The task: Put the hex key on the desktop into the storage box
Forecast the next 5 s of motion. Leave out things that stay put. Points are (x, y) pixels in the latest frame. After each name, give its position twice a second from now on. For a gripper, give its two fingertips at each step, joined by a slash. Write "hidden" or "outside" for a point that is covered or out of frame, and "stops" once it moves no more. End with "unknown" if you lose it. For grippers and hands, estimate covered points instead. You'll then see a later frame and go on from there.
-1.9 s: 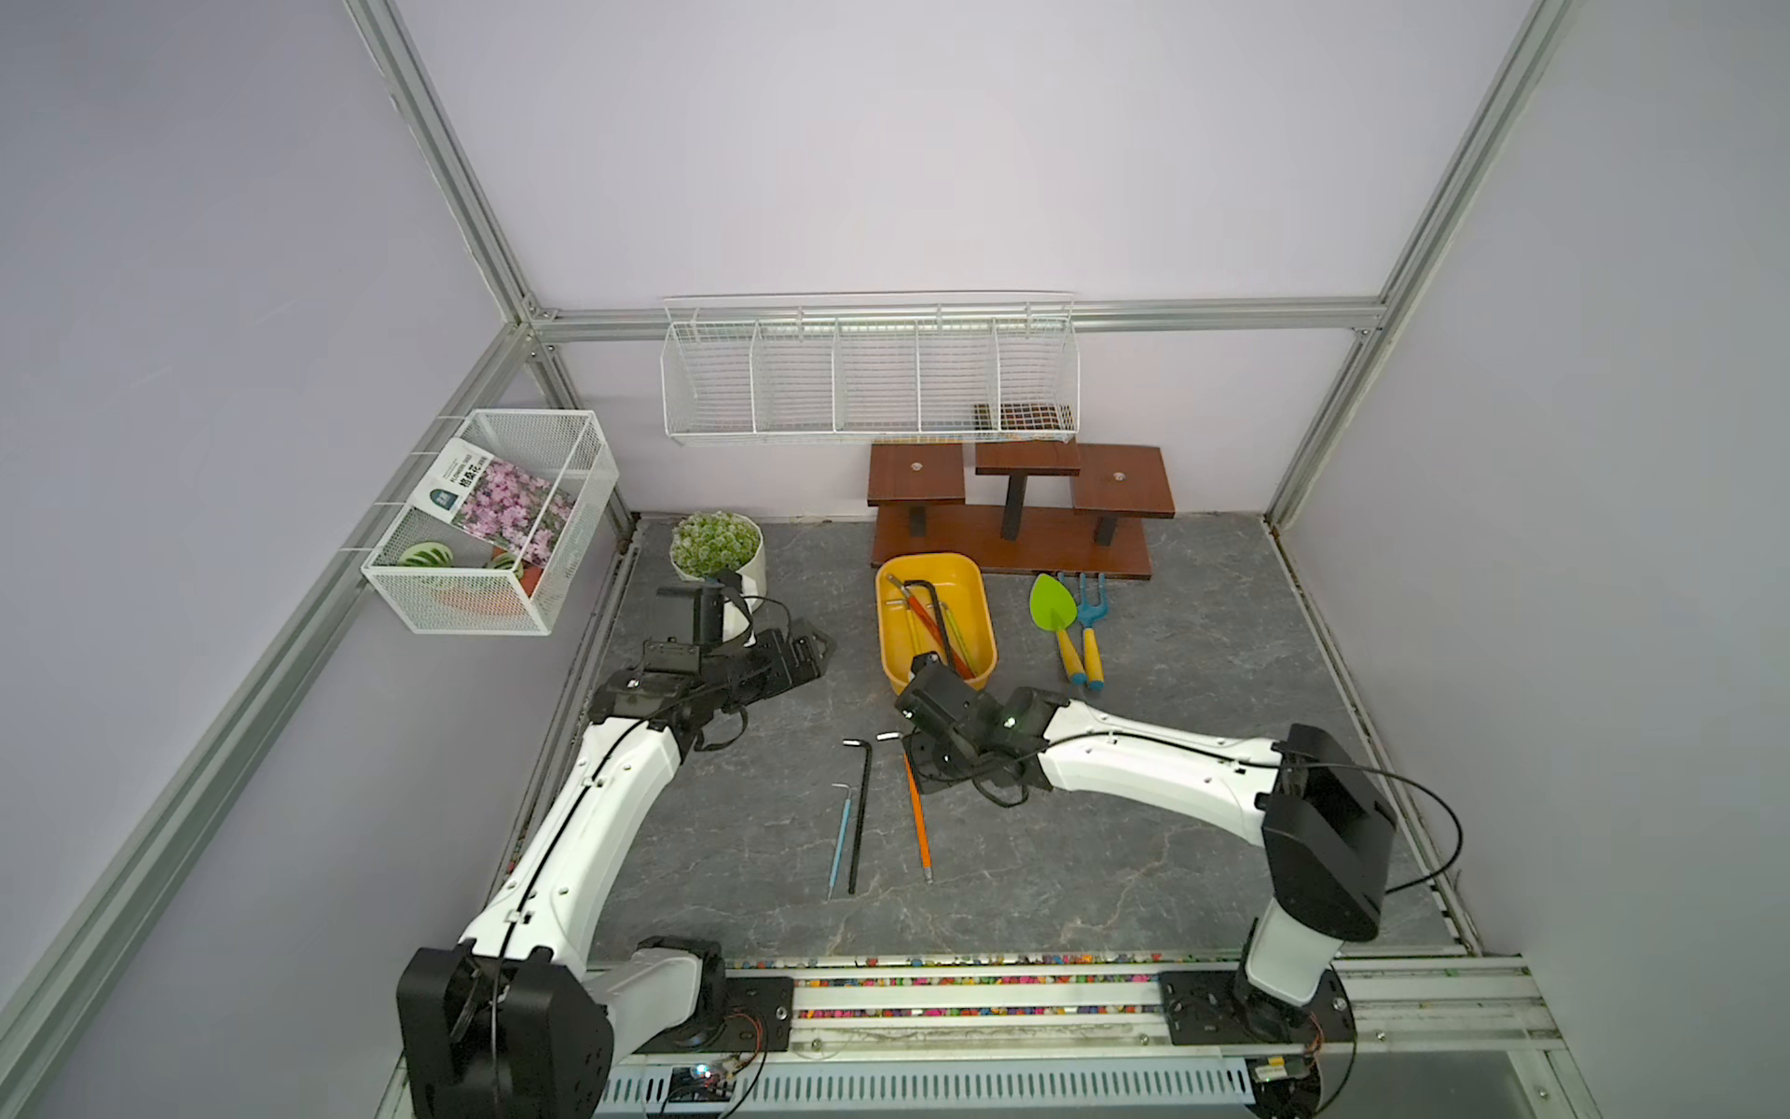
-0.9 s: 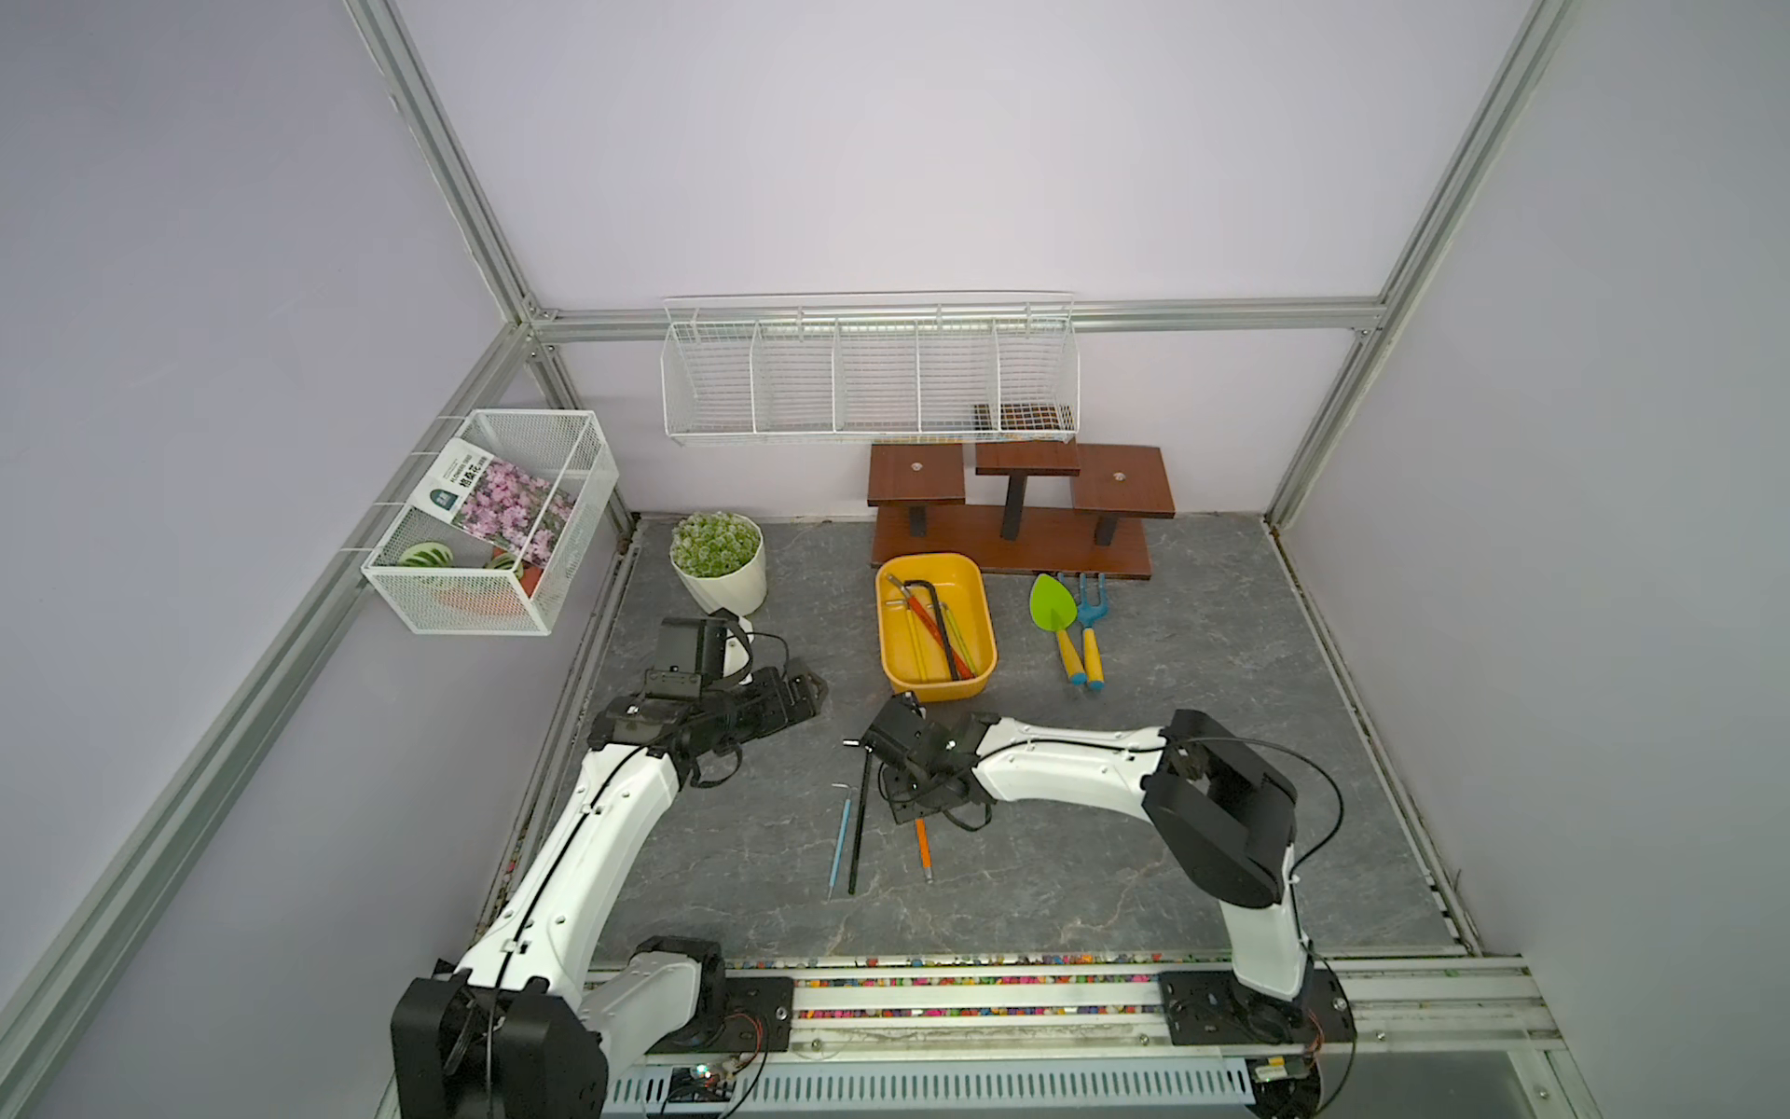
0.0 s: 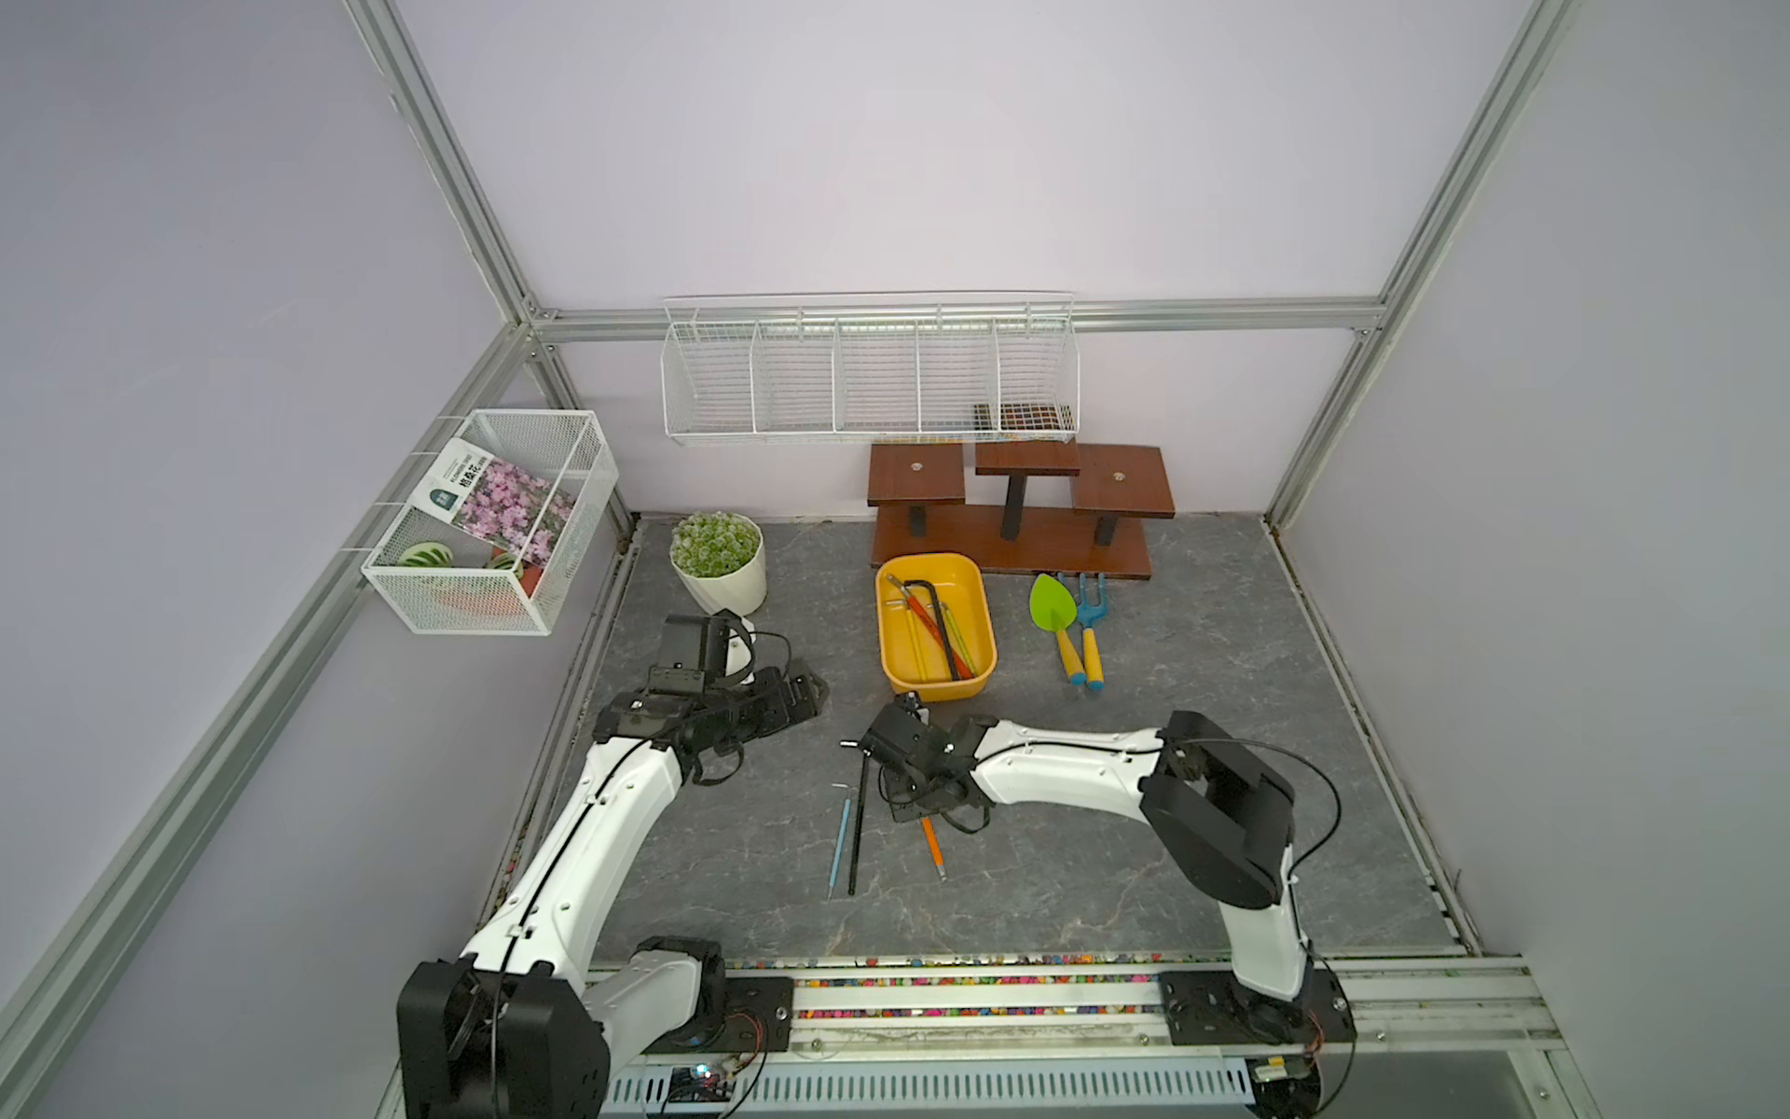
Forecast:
orange hex key: (923, 803) (940, 794) (957, 761) (959, 683) (945, 628) (937, 618) (929, 627) stops
robot's left gripper: (763, 718)/(825, 690) (764, 720)/(826, 691) (749, 670)/(814, 646) (777, 596)/(836, 578) (805, 621)/(858, 597) (823, 609)/(869, 579) (825, 610)/(871, 581) (817, 603)/(865, 575) (792, 636)/(846, 609) (755, 705)/(816, 675) (735, 721)/(799, 686)
robot's right gripper: (912, 794)/(918, 792) (927, 777)/(934, 776) (943, 740)/(950, 738) (951, 650)/(957, 650) (931, 615)/(937, 615) (926, 607)/(931, 608) (919, 607)/(938, 610) (931, 604)/(958, 606) (914, 705)/(947, 700) (890, 776)/(924, 770) (862, 789)/(897, 783)

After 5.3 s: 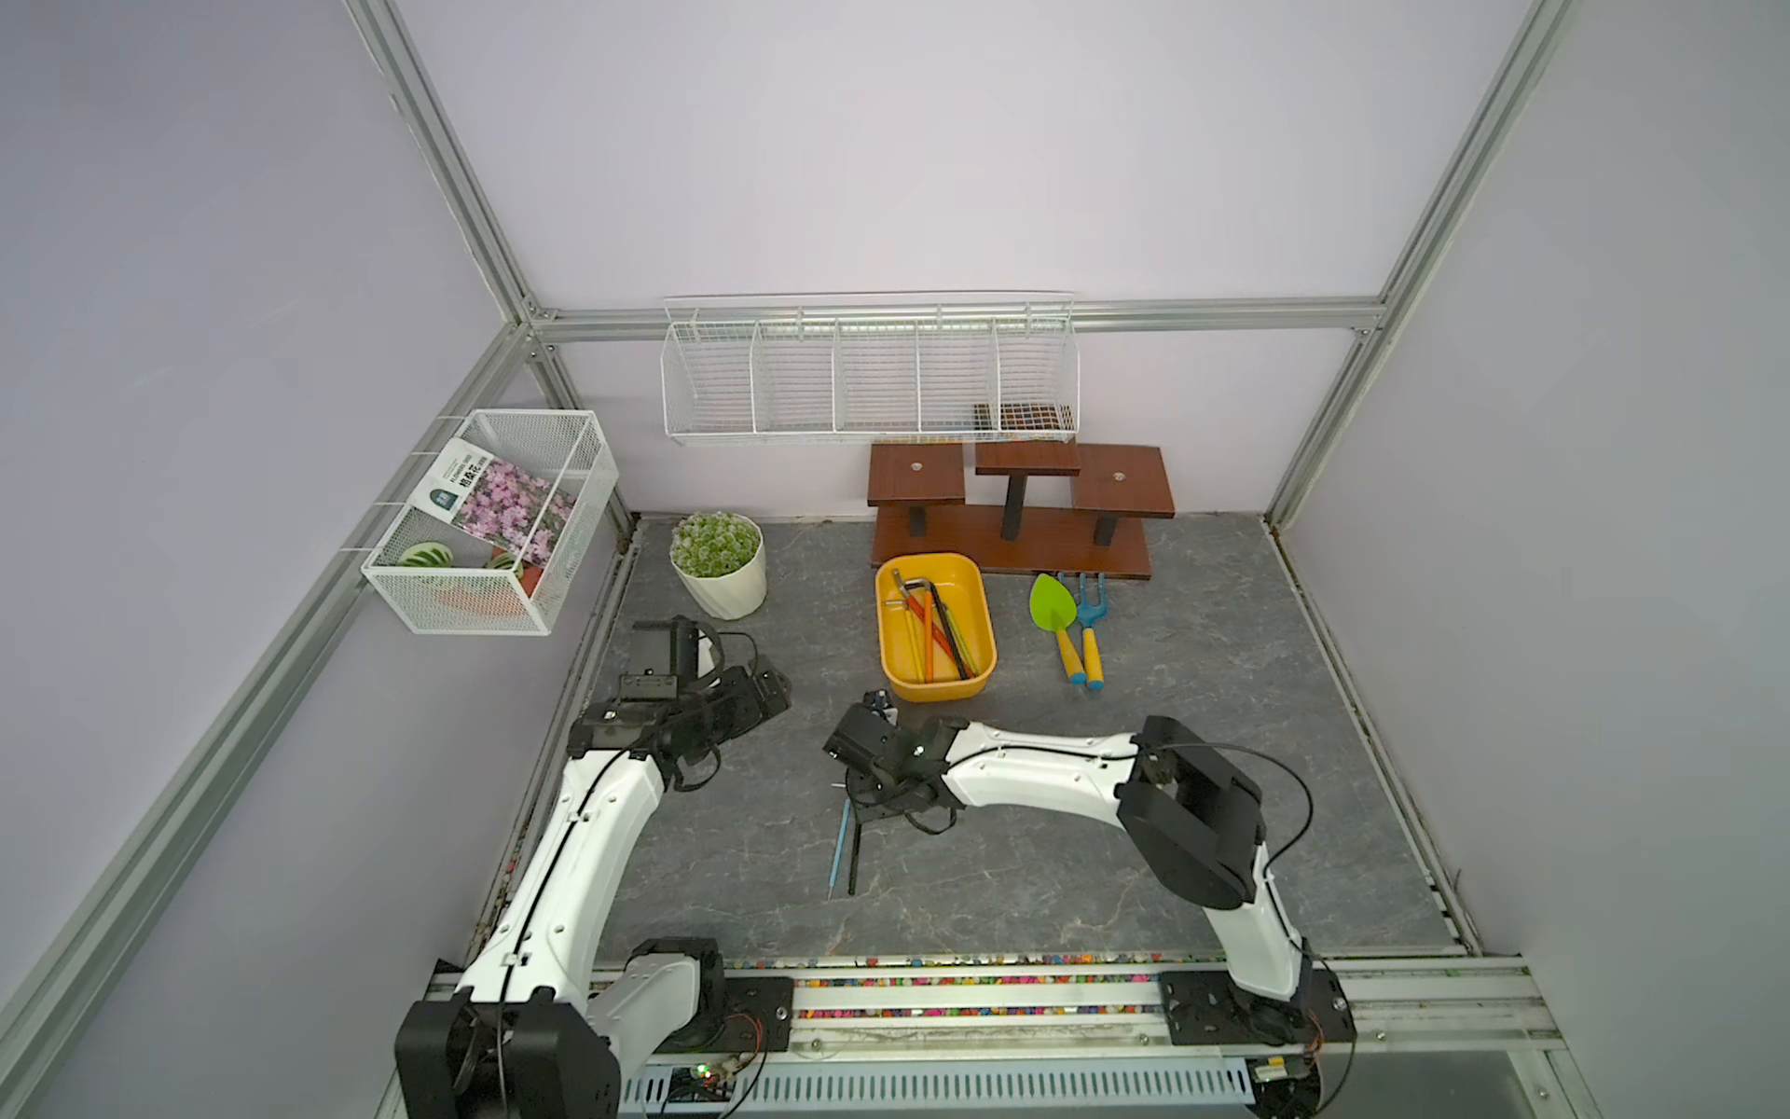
black hex key: (859, 814) (859, 814) (901, 816) (920, 817) (932, 804) (955, 780) (967, 730) (955, 648) (946, 621) stops
robot's left gripper: (726, 724)/(788, 685) (726, 724)/(786, 684) (729, 724)/(789, 684) (736, 723)/(794, 685) (737, 723)/(796, 686) (736, 723)/(796, 686) (754, 624)/(807, 591) (778, 604)/(824, 571) stops
robot's right gripper: (859, 797)/(894, 790) (852, 796)/(887, 789) (886, 798)/(921, 790) (906, 798)/(940, 792) (924, 791)/(931, 790) (958, 790)/(962, 789) (959, 698)/(963, 697) (948, 619)/(951, 618) (942, 601)/(945, 601) stops

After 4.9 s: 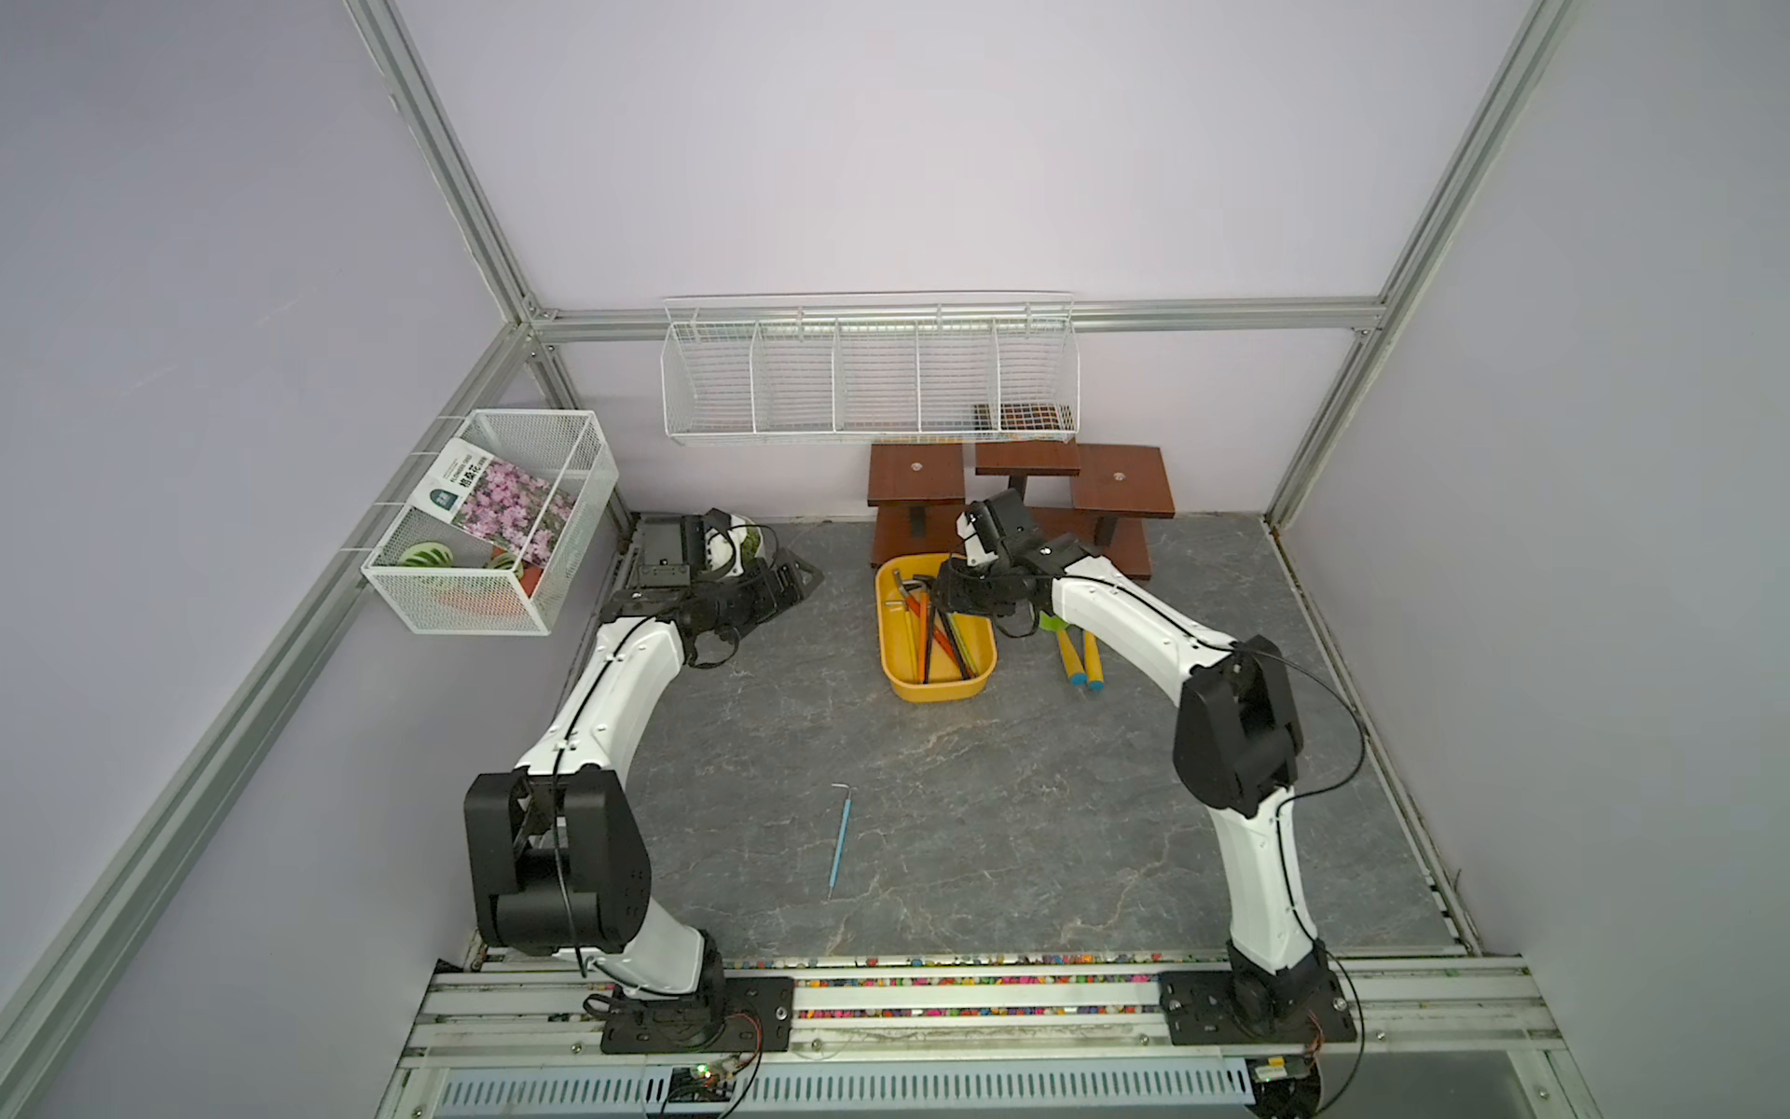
thin blue hex key: (839, 836) (839, 836) (839, 836) (839, 836) (839, 836) (849, 839) (887, 850) (889, 846) (894, 849) (922, 770) (940, 632)
robot's right gripper: (930, 597)/(957, 600) (910, 678)/(951, 672) (874, 764)/(917, 753) (842, 808)/(883, 794) (831, 830)/(872, 814) (850, 829)/(891, 814) (879, 833)/(921, 819) (862, 828)/(902, 815) (882, 815)/(886, 815) (912, 733)/(914, 732) (924, 619)/(927, 619)

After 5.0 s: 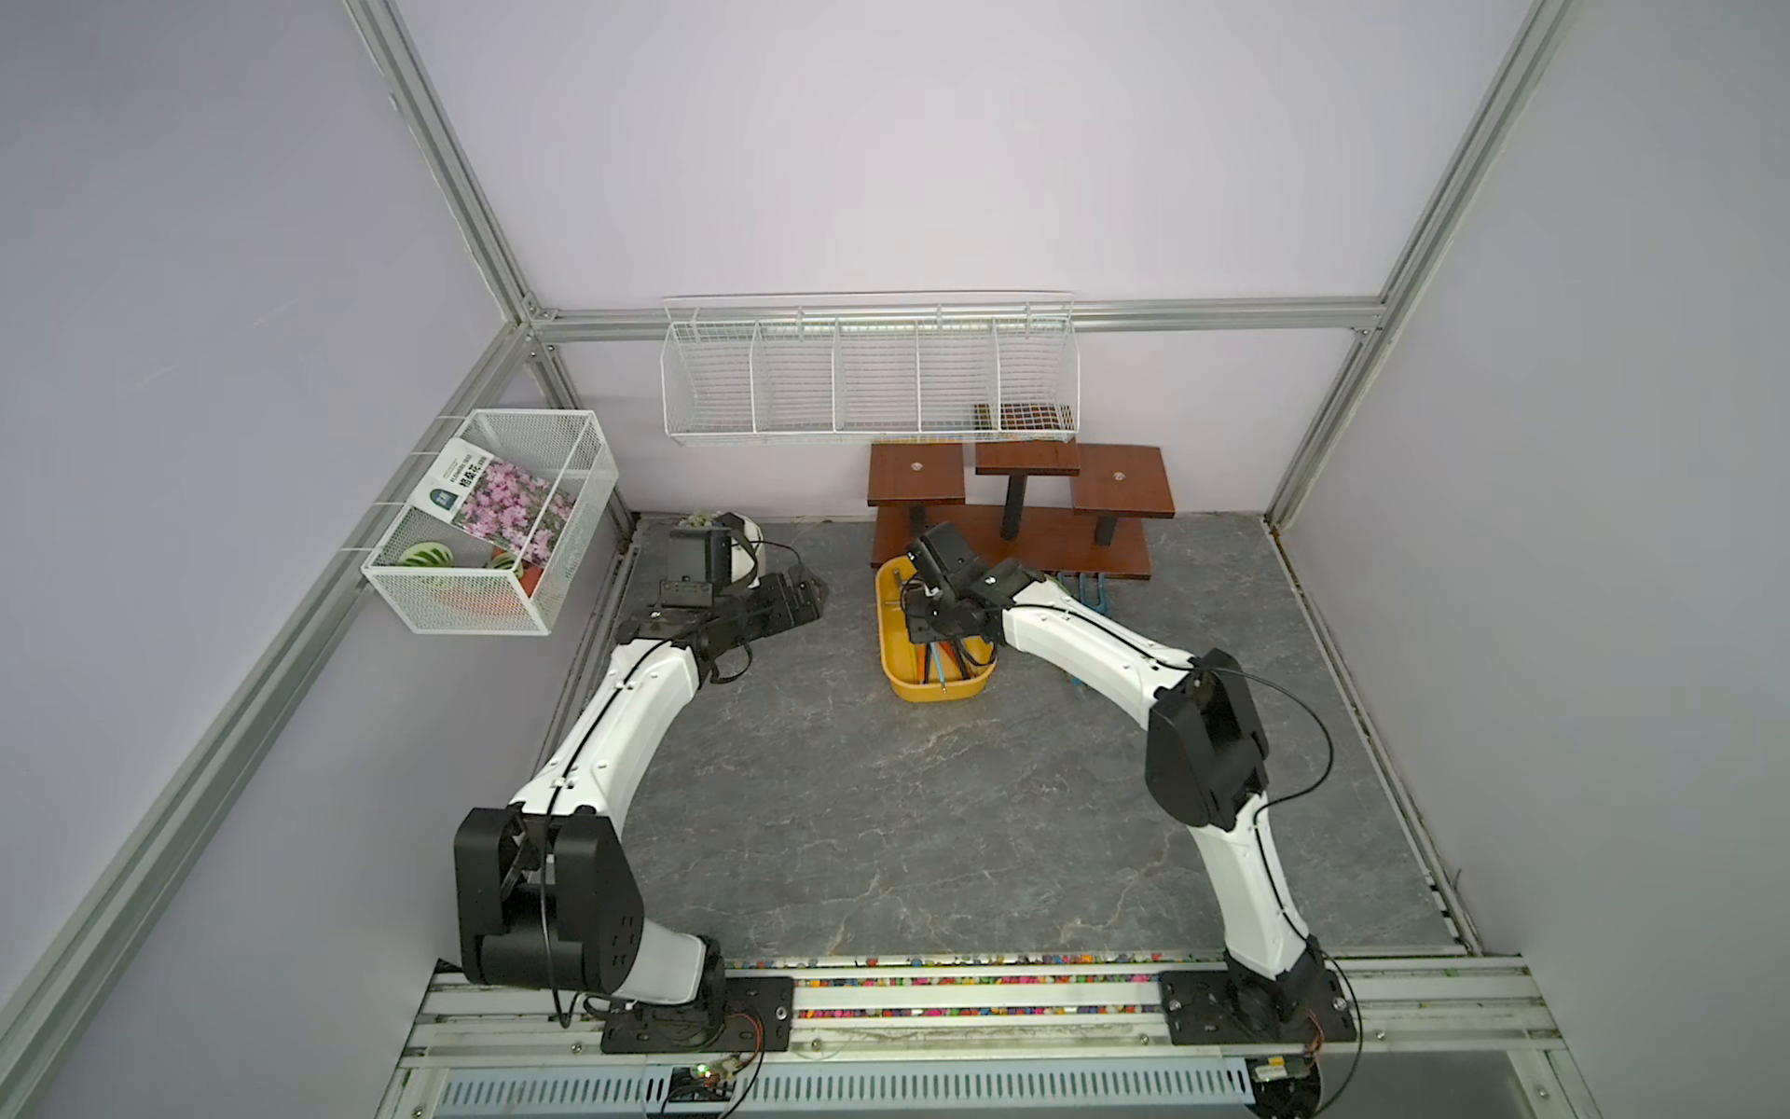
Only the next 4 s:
robot's left gripper: (767, 611)/(826, 589) (750, 619)/(815, 601) (681, 638)/(754, 614) (655, 685)/(725, 658) (655, 664)/(726, 641) stops
robot's right gripper: (924, 619)/(927, 619) (909, 618)/(944, 613) (975, 632)/(1025, 622) (1109, 678)/(1172, 669) (1189, 676)/(1258, 683) (1171, 659)/(1235, 665) stops

